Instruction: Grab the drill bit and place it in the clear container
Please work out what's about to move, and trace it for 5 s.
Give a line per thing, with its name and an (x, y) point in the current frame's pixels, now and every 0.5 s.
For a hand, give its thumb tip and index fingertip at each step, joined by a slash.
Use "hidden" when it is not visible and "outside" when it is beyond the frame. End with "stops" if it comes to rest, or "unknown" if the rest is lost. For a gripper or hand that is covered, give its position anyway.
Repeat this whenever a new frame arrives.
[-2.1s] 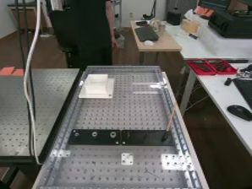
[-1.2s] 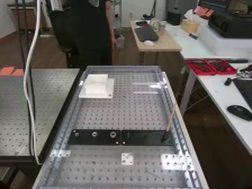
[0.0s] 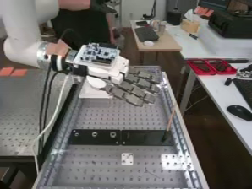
white and grey robot hand: (123, 83)/(158, 78) (131, 104)/(162, 105) (137, 116)/(160, 117) (141, 124)/(154, 121) (143, 129)/(154, 127) (144, 132)/(153, 130) (145, 132)/(153, 131) stops
human hand in black glove on the left: (110, 6)/(117, 11) (113, 14)/(119, 19) (115, 18)/(122, 23) (118, 23)/(124, 27) (119, 27)/(125, 30) (118, 30)/(125, 32) (118, 31)/(124, 33) stops

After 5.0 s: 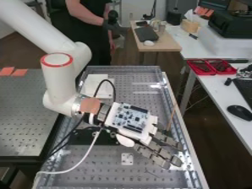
small dark drill bit: hidden hidden hidden hidden hidden hidden hidden hidden (144, 90) (141, 72) (135, 56)
white and grey robot hand: (146, 132)/(152, 132) (145, 132)/(151, 132) (144, 130)/(152, 129) (144, 129)/(152, 128) (144, 131)/(152, 130) (145, 131)/(150, 131) (146, 132)/(150, 131) (146, 128)/(150, 127) (144, 100)/(148, 100) (139, 69)/(143, 69) (133, 54)/(137, 53)
human hand in black glove on the left: (119, 32)/(122, 33) (119, 32)/(122, 33) (118, 30)/(124, 32) (118, 29)/(124, 31) (119, 31)/(124, 33) (119, 32)/(123, 33) (120, 33)/(122, 33) (121, 27)/(124, 27) (120, 10)/(124, 10) outside (119, 1)/(122, 1)

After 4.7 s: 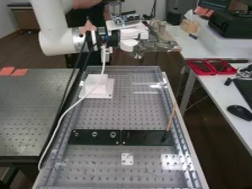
small dark drill bit: (139, 59) (133, 53) (132, 55) (135, 61) (139, 74) (140, 81) (141, 86) (141, 88) stops
white and grey robot hand: (137, 57)/(141, 57) (131, 51)/(135, 51) (130, 54)/(134, 53) (133, 59)/(137, 59) (137, 72)/(140, 71) (138, 78)/(142, 78) (135, 78)/(147, 79) (133, 78)/(157, 79) (131, 74)/(163, 72) (126, 57)/(161, 48) (117, 46)/(158, 35)
human hand in black glove on the left: outside (119, 1)/(122, 1) (120, 4)/(123, 4) (122, 8)/(125, 8) (123, 15)/(127, 15) (124, 17)/(127, 17) (122, 17)/(129, 17) (121, 14)/(129, 16) (117, 4)/(124, 6) outside outside

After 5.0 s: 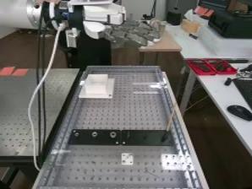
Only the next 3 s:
white and grey robot hand: (117, 46)/(158, 35) (116, 46)/(159, 32) (115, 46)/(161, 30) (115, 46)/(162, 28) (115, 46)/(162, 28) (114, 46)/(161, 27) (114, 46)/(159, 26)

